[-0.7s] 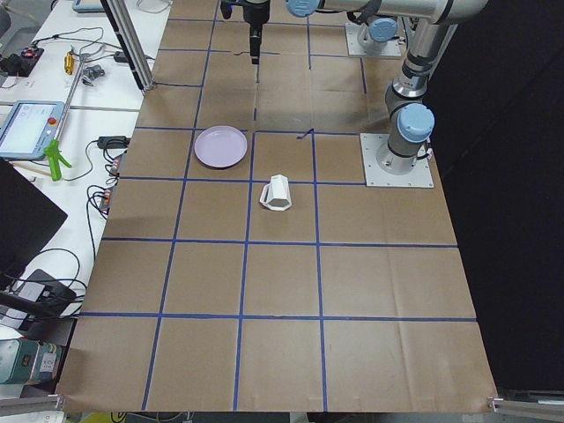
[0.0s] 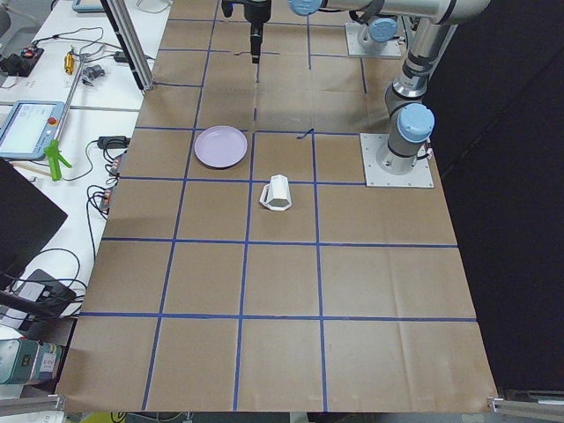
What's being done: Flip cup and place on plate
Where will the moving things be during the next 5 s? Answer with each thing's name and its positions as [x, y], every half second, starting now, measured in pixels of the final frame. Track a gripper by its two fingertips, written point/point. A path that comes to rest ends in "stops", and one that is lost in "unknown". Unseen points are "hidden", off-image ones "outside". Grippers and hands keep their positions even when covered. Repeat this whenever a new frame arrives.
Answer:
black two-finger gripper: [256, 63]/[256, 56] [262, 74]/[262, 65] [268, 99]/[268, 90] [272, 137]/[273, 127] [274, 171]/[276, 160] [271, 200]/[273, 189] [273, 202]/[275, 189] [275, 204]/[276, 190] [277, 207]/[278, 193] [278, 203]/[278, 196] [276, 191]/[277, 185]

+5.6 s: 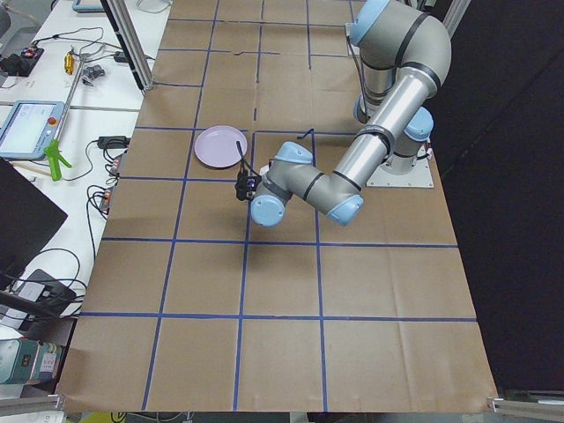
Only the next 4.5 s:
white faceted cup: [275, 170] [251, 157] [228, 144] [217, 133] [219, 136] [223, 142] stops
black two-finger gripper: [275, 178]/[276, 173] [251, 161]/[252, 157] [229, 144]/[231, 140] [219, 128]/[222, 124] [222, 130]/[225, 126] [226, 135]/[231, 131] [226, 131]/[237, 118] [235, 111]/[244, 99] [246, 89]/[250, 79] [257, 66]/[257, 59]

